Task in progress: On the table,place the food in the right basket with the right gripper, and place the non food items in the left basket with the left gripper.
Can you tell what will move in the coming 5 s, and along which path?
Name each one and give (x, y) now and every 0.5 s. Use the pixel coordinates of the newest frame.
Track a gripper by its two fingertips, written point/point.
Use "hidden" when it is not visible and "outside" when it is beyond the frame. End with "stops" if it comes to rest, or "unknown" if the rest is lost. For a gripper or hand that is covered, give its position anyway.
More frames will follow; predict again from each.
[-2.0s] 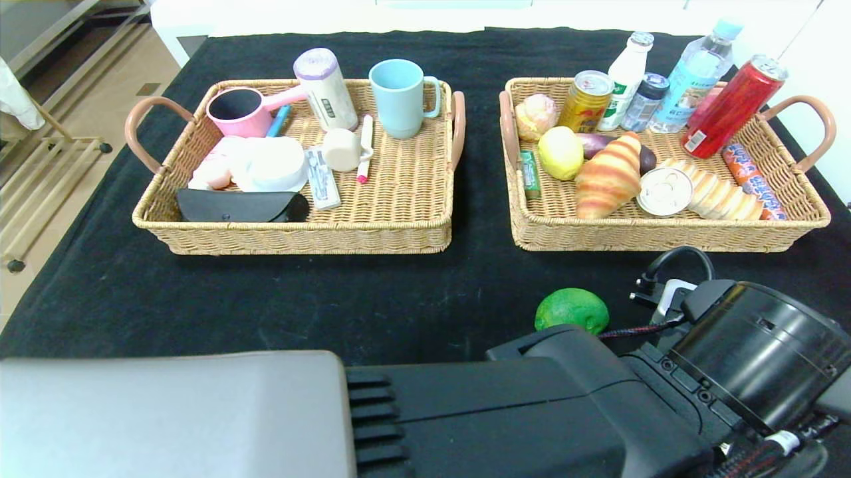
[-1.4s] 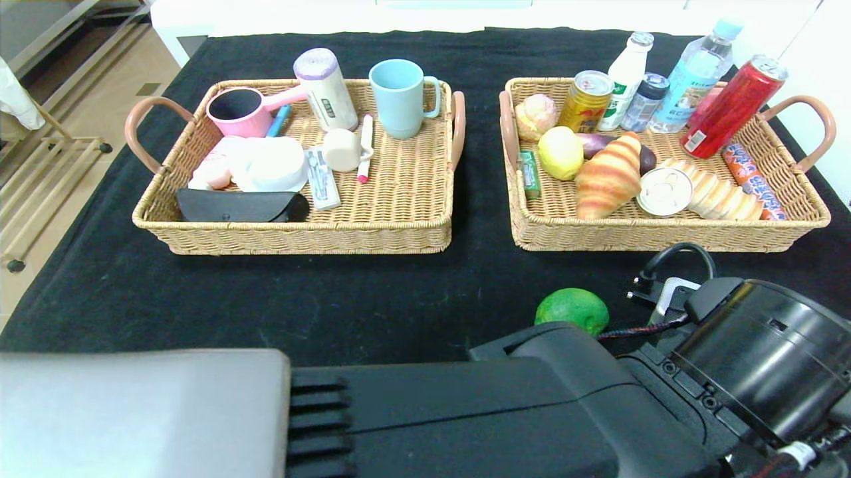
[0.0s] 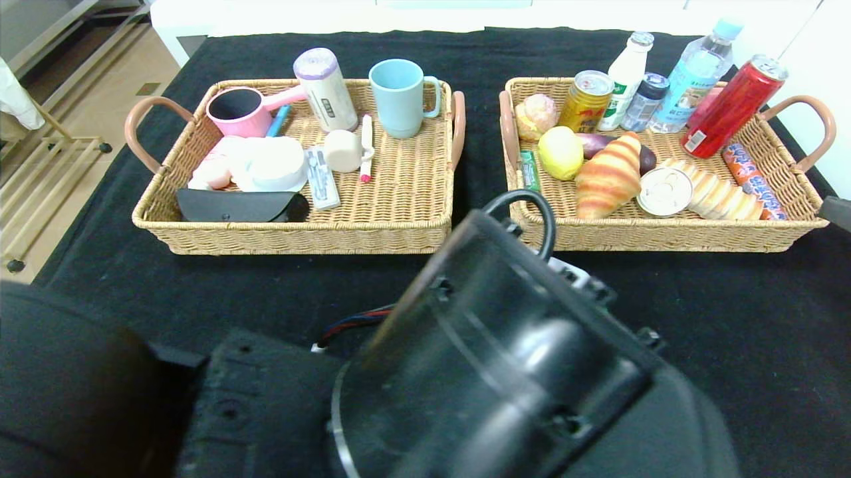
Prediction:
green lime: hidden (572, 319) (572, 319) (572, 319) (572, 319) (572, 319) (572, 319) (571, 319) (569, 320) (570, 317) (580, 286)
robot's left gripper: (467, 367)/(576, 441) (382, 312)/(475, 357) (313, 277)/(397, 311) (266, 254)/(351, 289) (263, 255)/(348, 290) (271, 260)/(355, 298) (272, 262)/(355, 300) (272, 261)/(355, 300) (273, 262)/(356, 301) stops
robot's right gripper: (831, 206)/outside (798, 233)/outside (775, 249)/(829, 225) (746, 264)/(817, 247) (636, 288)/(719, 277) (557, 308)/(637, 299) (536, 320)/(614, 309) (534, 327)/(601, 317) (537, 329)/(597, 320) (537, 330)/(596, 321) (547, 303)/(610, 293)

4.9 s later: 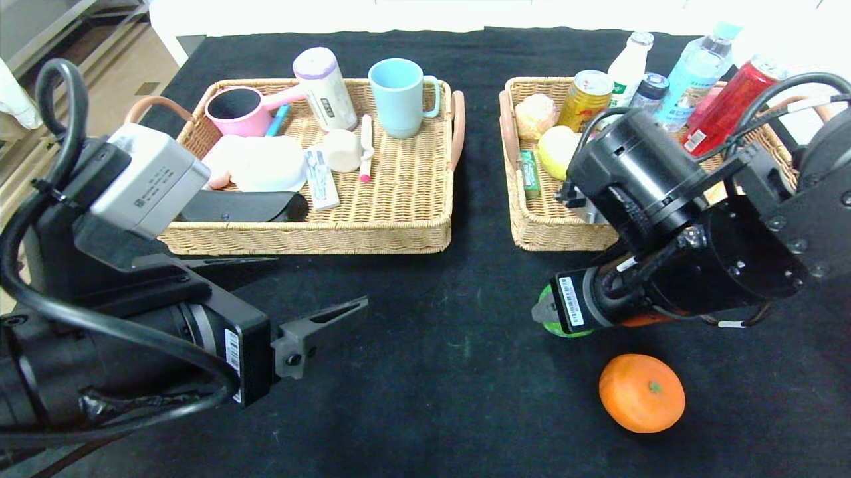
green lime: (574, 305) (597, 233) (605, 155) (585, 142) (567, 166) (559, 187) (554, 193) stops
robot's left gripper: (275, 265)/(358, 306) (278, 268)/(361, 313) (277, 271)/(360, 308) (276, 267)/(359, 313) (276, 267)/(359, 313) (276, 268)/(359, 314) (277, 269)/(360, 315) (278, 270)/(361, 317) (281, 272)/(363, 319) (284, 275)/(366, 323) (287, 277)/(368, 326)
robot's right gripper: (544, 314)/(606, 304) (567, 242)/(632, 234) (579, 148)/(643, 148) (553, 145)/(610, 146) (540, 163)/(600, 163) (535, 164)/(602, 164) (541, 160)/(612, 159) (576, 201)/(659, 204) (592, 267)/(678, 272) (601, 322)/(687, 327) (603, 355)/(689, 358)

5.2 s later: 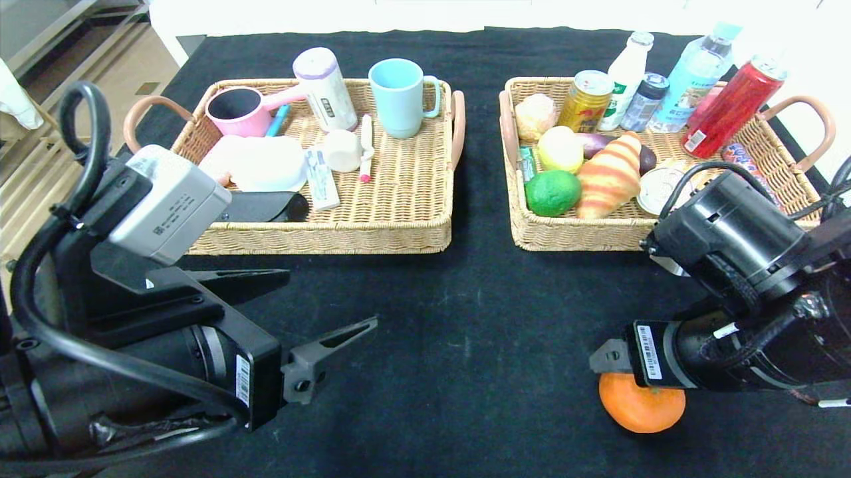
orange: (642, 393) (642, 393) (640, 394) (640, 396) (638, 398) (662, 347) (677, 275) (684, 206) (683, 154) (682, 135) (679, 136)
robot's right gripper: (600, 364)/(687, 368) (587, 379)/(673, 383) (599, 386)/(661, 388) (599, 389)/(660, 391) (598, 388)/(658, 389) (621, 349)/(684, 346) (637, 265)/(696, 263) (645, 199)/(702, 200) (651, 142)/(708, 143) (653, 115)/(708, 118) (649, 130)/(700, 132)

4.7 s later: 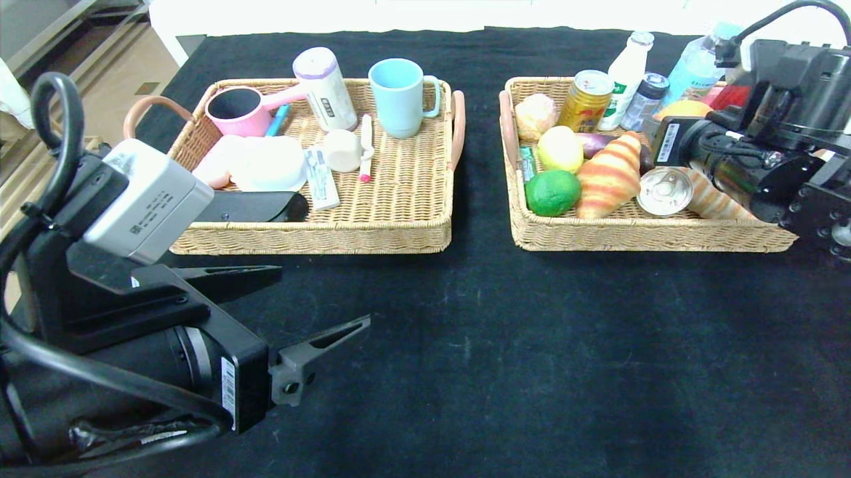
orange: (682, 133) (678, 138) (673, 143) stops
robot's left gripper: (279, 273)/(361, 325) (278, 273)/(361, 324) (277, 273)/(360, 324) (277, 273)/(360, 324) (277, 273)/(360, 324) (278, 274)/(360, 325) (228, 263)/(315, 315) outside/(91, 368) outside outside outside
robot's right gripper: (652, 123)/(705, 125) (649, 131)/(700, 134) (645, 133)/(703, 136) (638, 135)/(705, 138) (638, 134)/(709, 136) (646, 130)/(724, 129) (701, 153)/(797, 145) outside outside outside outside

